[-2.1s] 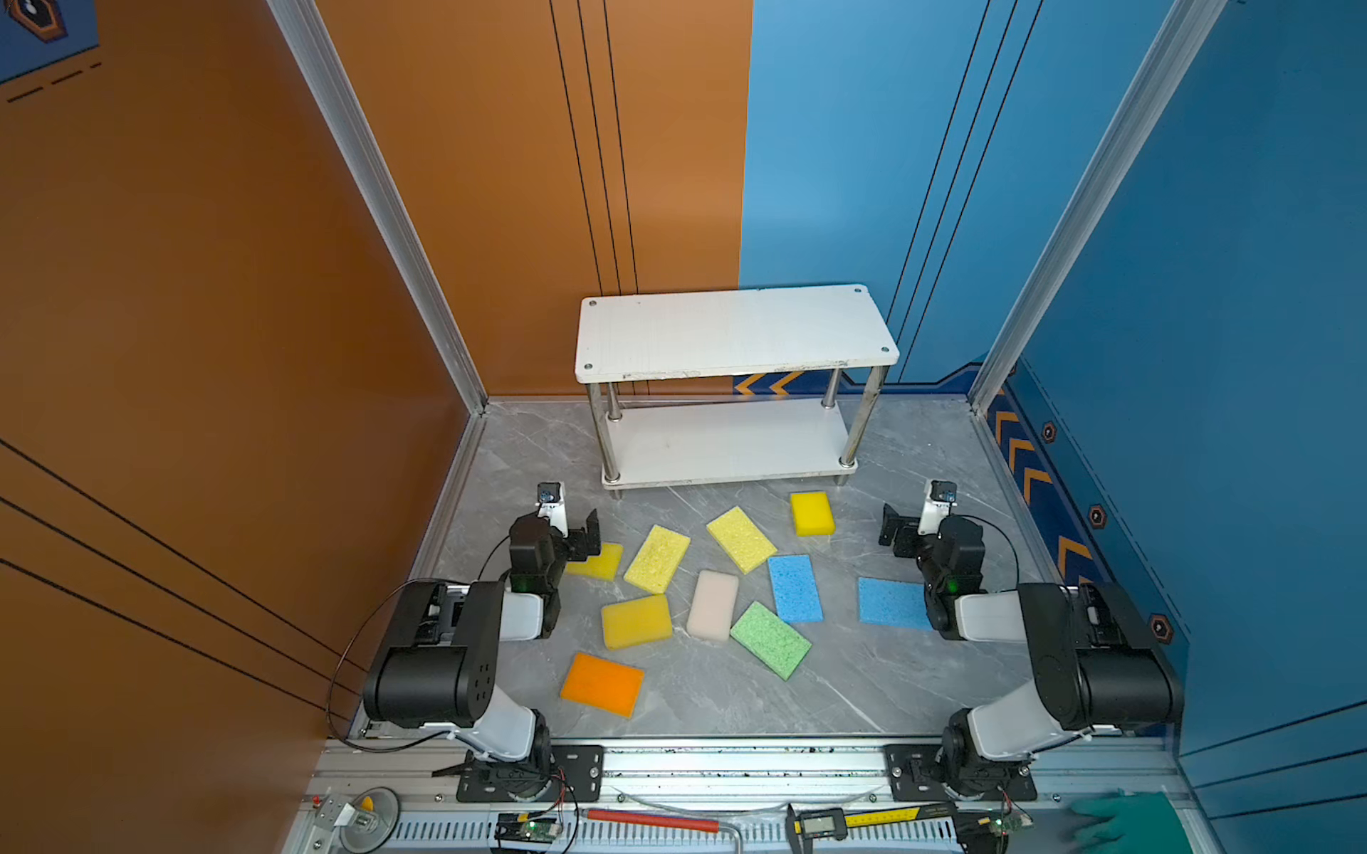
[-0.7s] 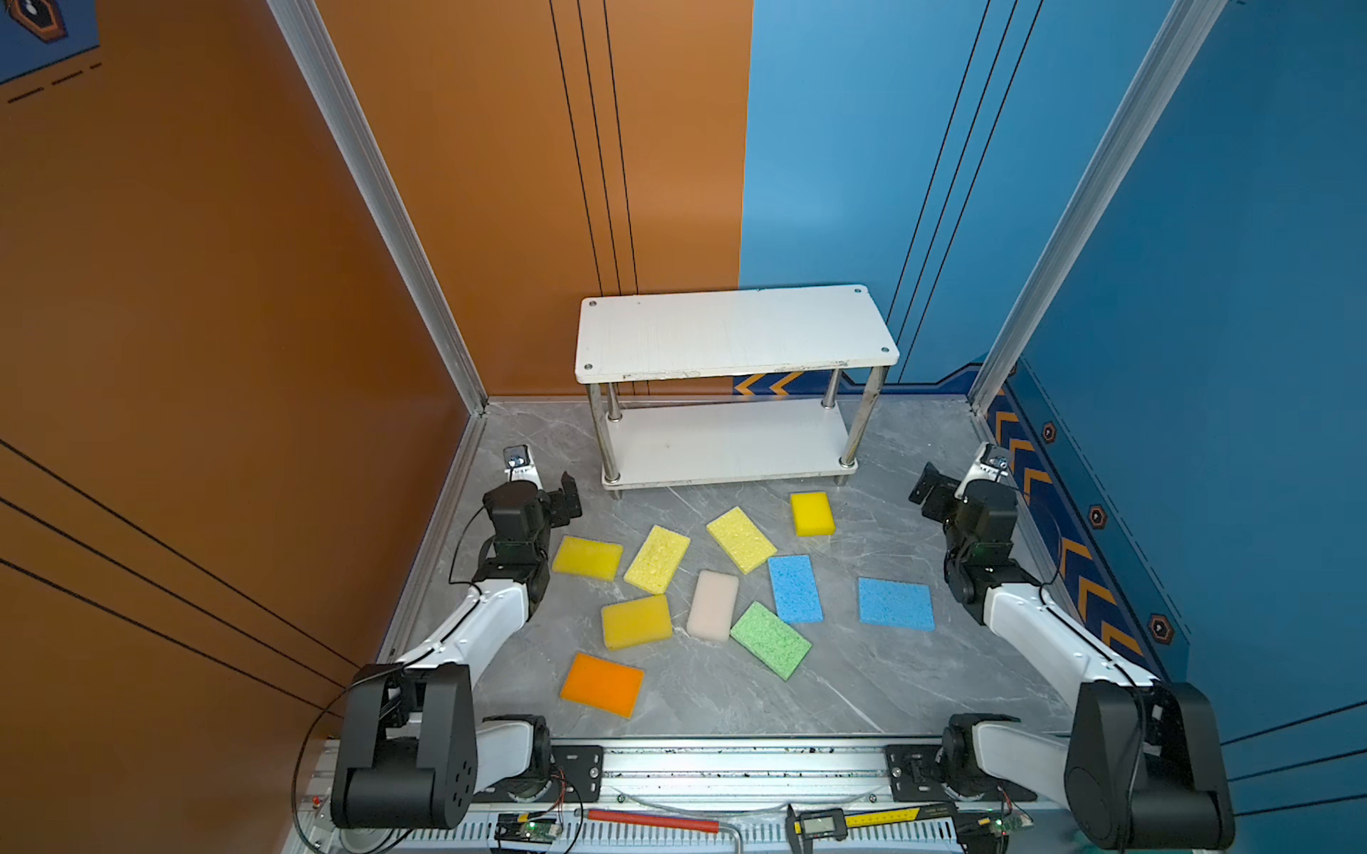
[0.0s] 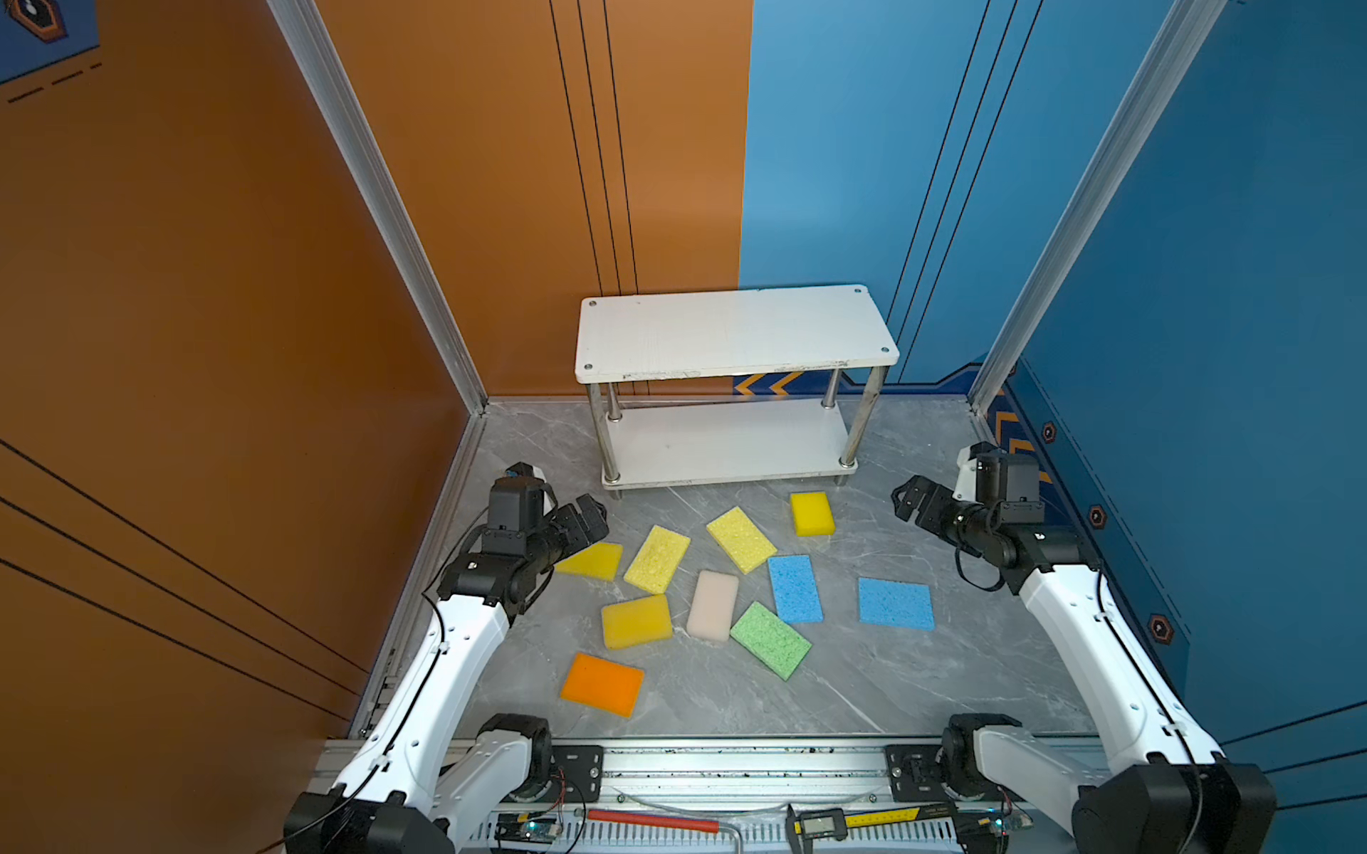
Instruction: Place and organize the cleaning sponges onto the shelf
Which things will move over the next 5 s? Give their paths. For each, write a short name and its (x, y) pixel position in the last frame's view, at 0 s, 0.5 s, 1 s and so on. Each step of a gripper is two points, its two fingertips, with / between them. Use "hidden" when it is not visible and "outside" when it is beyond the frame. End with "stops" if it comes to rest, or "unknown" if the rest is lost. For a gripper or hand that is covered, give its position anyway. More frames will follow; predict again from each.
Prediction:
robot's left gripper: (556, 533)/(603, 508) (617, 592)/(665, 575) (626, 620)/(674, 602) (637, 618)/(677, 589) (643, 599)/(682, 569) (632, 596)/(667, 563) stops
robot's right gripper: (895, 493)/(943, 518) (821, 560)/(874, 570) (792, 581)/(848, 583) (764, 567)/(811, 563) (737, 548)/(773, 542) (735, 545)/(767, 540) (737, 540)/(768, 536) (735, 517)/(766, 513) (739, 525)/(766, 522) (741, 533)/(764, 529) (751, 535)/(754, 535)

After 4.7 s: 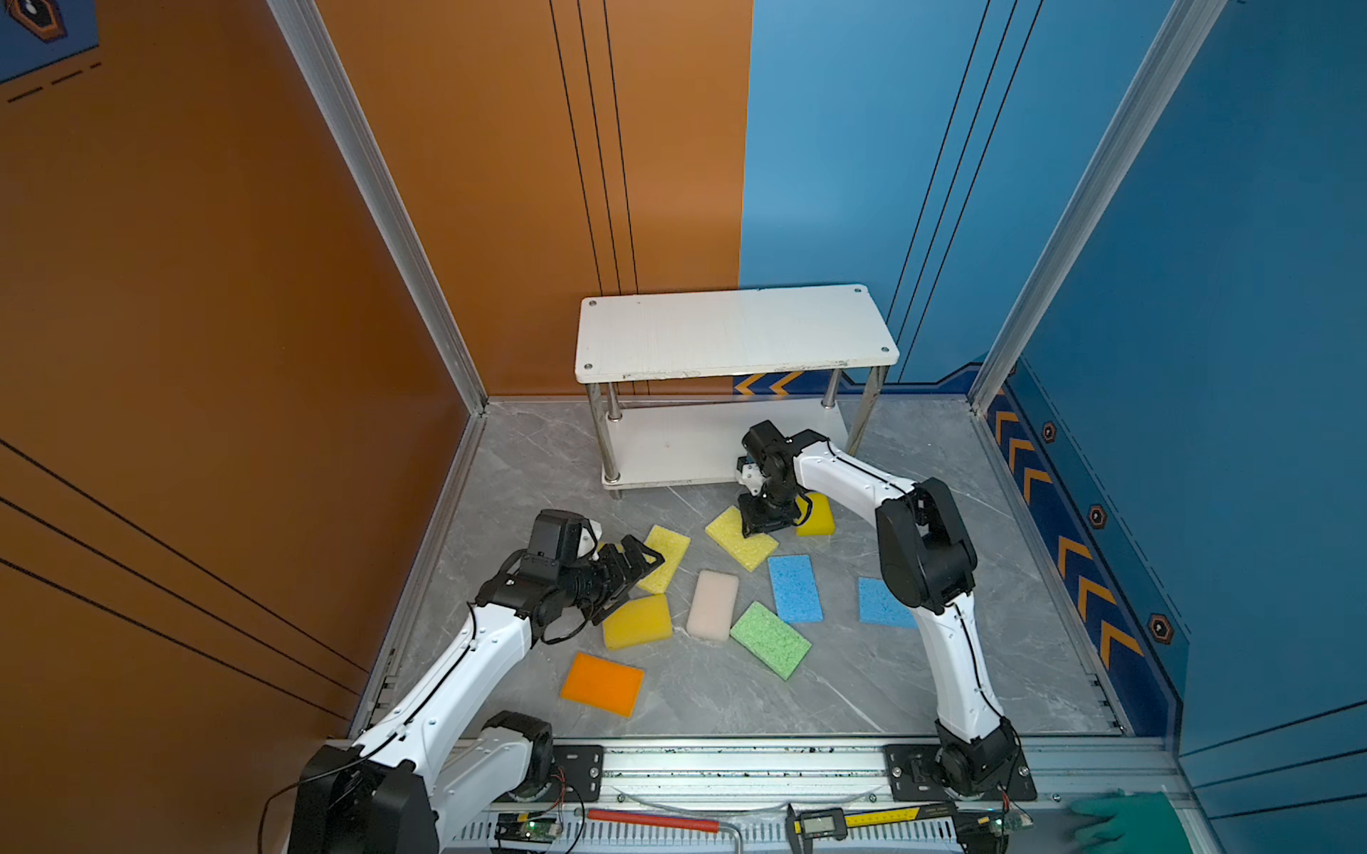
yellow sponge: (741, 538) (732, 534) (723, 531) (713, 527) (707, 525) (696, 489) (698, 483) (697, 483) (692, 485) (667, 477) (648, 459)
robot's left gripper: (629, 594)/(662, 559) (630, 589)/(663, 555) (668, 545)/(698, 519) (690, 517)/(705, 501) (689, 500)/(690, 499) (678, 465)/(678, 464) (680, 458)/(680, 456) (679, 458)/(679, 456) (624, 504)/(646, 472) (576, 565)/(605, 527) (576, 582)/(604, 542)
robot's right gripper: (745, 535)/(761, 532) (750, 532)/(752, 532) (751, 506)/(753, 506) (729, 529)/(731, 530) (717, 525)/(742, 530) (729, 494)/(752, 512) (716, 496)/(728, 508) (719, 501)/(723, 504) (721, 503)/(724, 505) (679, 501)/(681, 504) (659, 470)/(661, 472)

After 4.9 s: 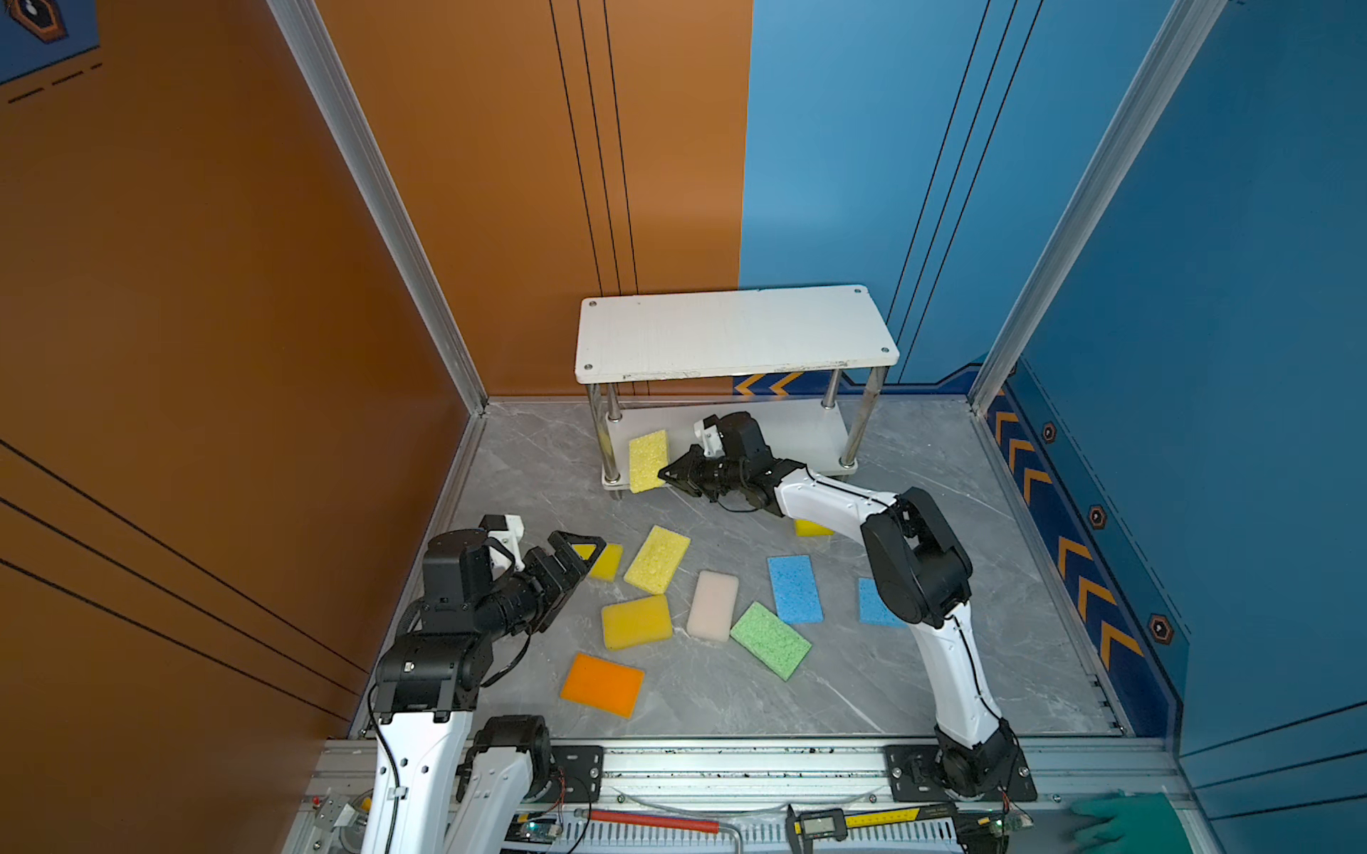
robot's left gripper: (575, 581)/(603, 542) (575, 591)/(603, 548) (574, 592)/(601, 549) (572, 590)/(597, 547) (572, 588)/(596, 545) (571, 589)/(596, 546) (612, 602)/(647, 569) (653, 587)/(688, 558) stops
robot's right gripper: (660, 473)/(662, 475) (653, 460)/(656, 462) (650, 462)/(659, 468) (637, 458)/(659, 469) (636, 463)/(664, 470) (656, 465)/(687, 470) (727, 505)/(759, 511) (790, 559)/(821, 566) (807, 598)/(834, 601) (803, 598)/(821, 600) (809, 599)/(813, 600)

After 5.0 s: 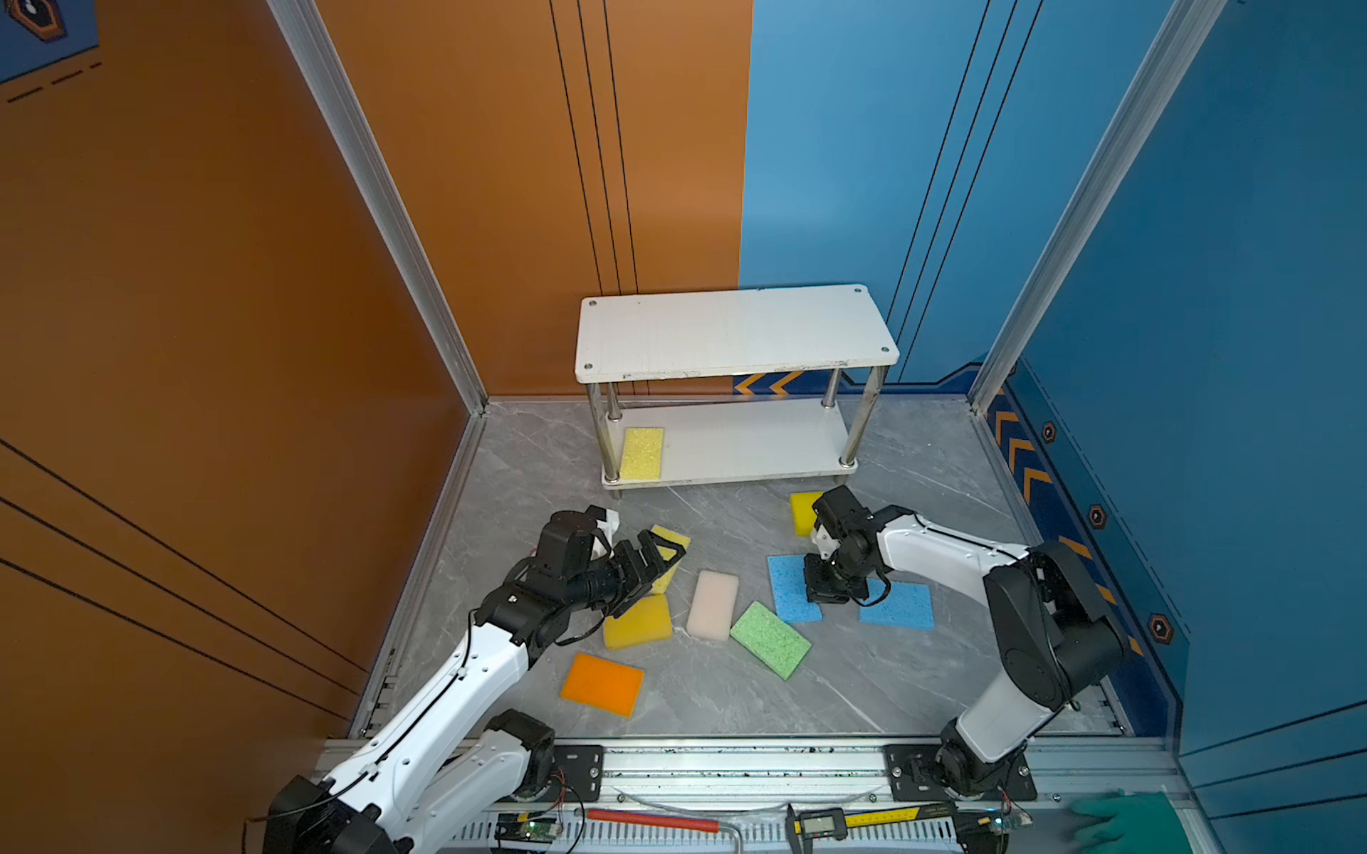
blue sponge: (795, 587) (753, 565) (709, 550) (690, 556) (676, 533) (671, 522) (670, 515) (698, 485) (697, 456) (684, 449) (681, 448)
robot's left gripper: (651, 582)/(683, 550) (649, 583)/(681, 552) (667, 559)/(691, 531) (672, 538)/(674, 535) (654, 514)/(655, 513) (651, 498)/(651, 497) (648, 498)/(649, 494) (611, 528)/(631, 499) (586, 581)/(613, 550) (578, 594)/(605, 562) (571, 604)/(598, 570)
robot's right gripper: (809, 599)/(813, 600) (800, 568)/(801, 568) (731, 558)/(732, 558) (712, 565)/(713, 565) (703, 538)/(725, 548) (688, 525)/(700, 537) (692, 530)/(694, 532) (716, 497)/(719, 499) (710, 468)/(713, 470) (691, 455)/(694, 457) (689, 457)/(692, 460)

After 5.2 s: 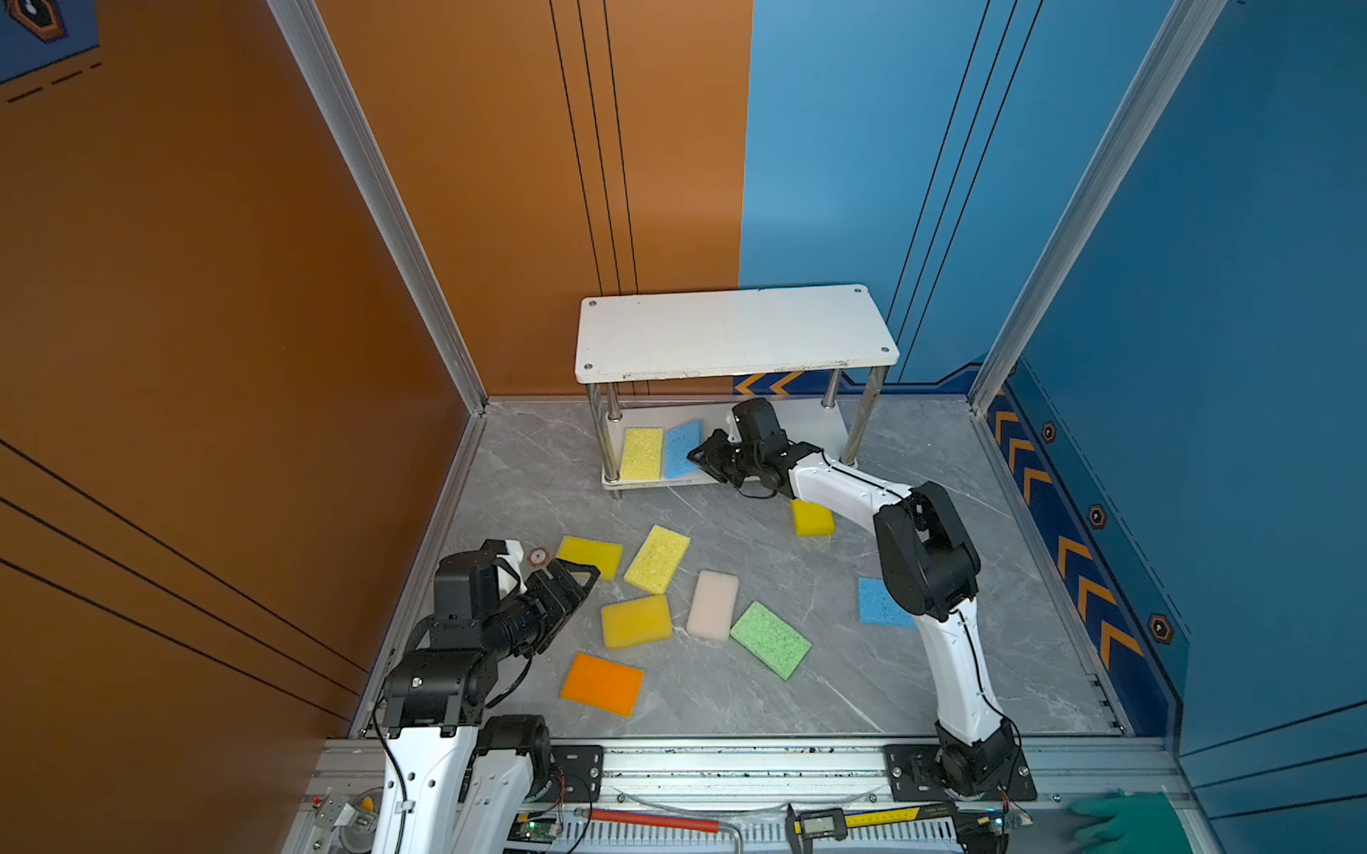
blue sponge: (895, 602) (895, 602) (895, 602) (895, 602) (895, 602) (895, 602) (895, 602) (894, 600) (872, 570) (763, 516) (700, 542)
robot's left gripper: (571, 605)/(598, 571) (569, 604)/(595, 569) (570, 604)/(595, 569) (570, 604)/(596, 569) (611, 602)/(641, 573) (627, 588)/(659, 561) (625, 585)/(656, 558) (620, 582)/(649, 554) (617, 581)/(646, 552) (636, 552)/(660, 518) (653, 525)/(665, 496)
robot's right gripper: (689, 454)/(696, 460) (684, 453)/(705, 468) (678, 458)/(707, 468) (709, 483)/(743, 488) (872, 575)/(906, 606) (897, 600)/(911, 638) (886, 596)/(897, 630) (875, 599)/(884, 625) (870, 600)/(871, 602) (765, 531)/(766, 532) (699, 551)/(700, 551)

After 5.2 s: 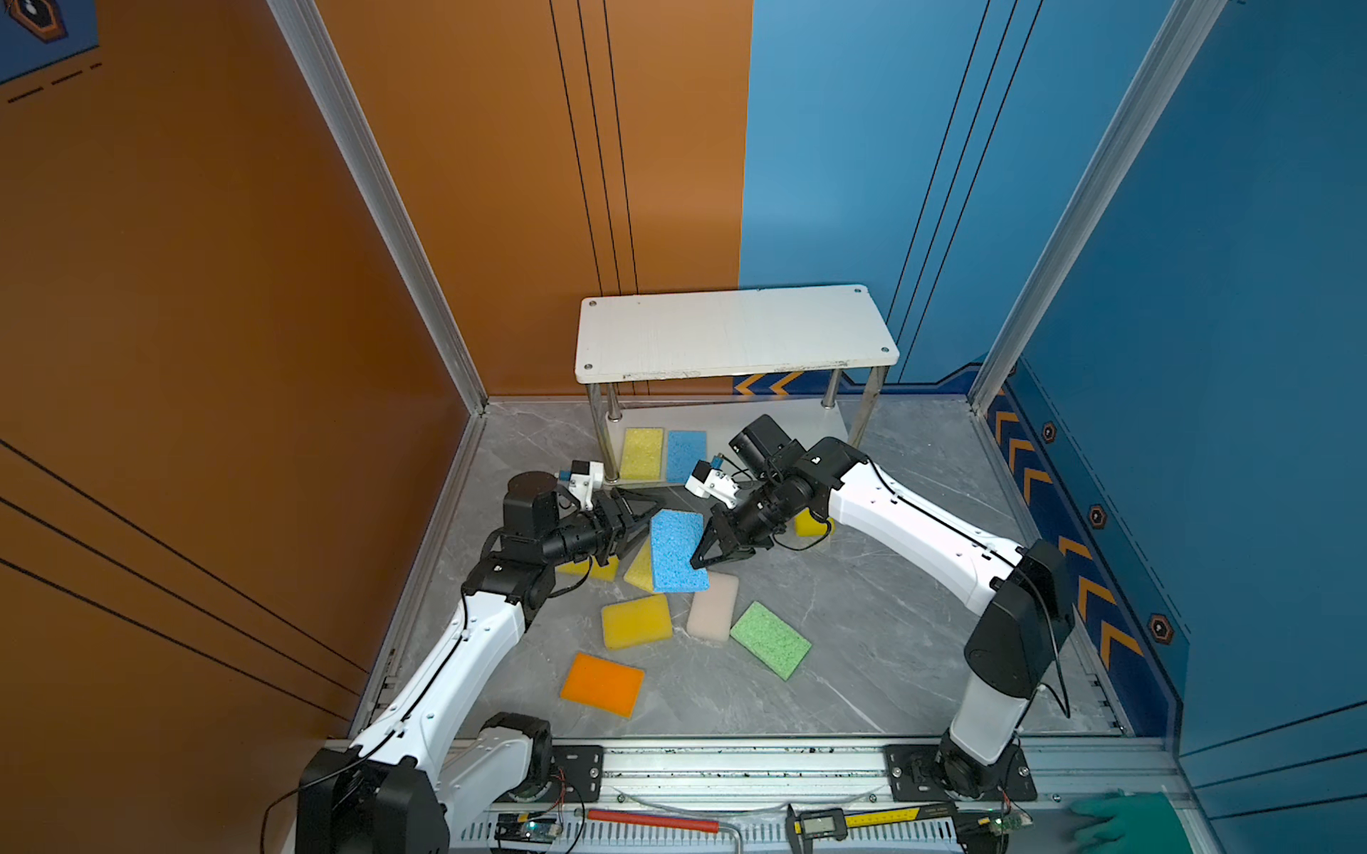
blue sponge: (679, 551) (679, 549) (672, 512) (666, 498) (664, 497) (724, 487) (739, 469) (736, 455) stops
robot's left gripper: (657, 520)/(665, 502) (667, 514)/(668, 512) (655, 475)/(655, 473) (641, 468)/(641, 467) (640, 468)/(640, 465) (615, 510)/(630, 483) (599, 551)/(620, 522) (594, 559)/(614, 529) stops
robot's right gripper: (695, 563)/(696, 563) (690, 558)/(707, 559) (687, 514)/(701, 532) (680, 510)/(686, 522) (677, 519)/(679, 523) (738, 506)/(742, 510) (738, 486)/(743, 489) (738, 468)/(743, 471) (733, 466)/(742, 472) stops

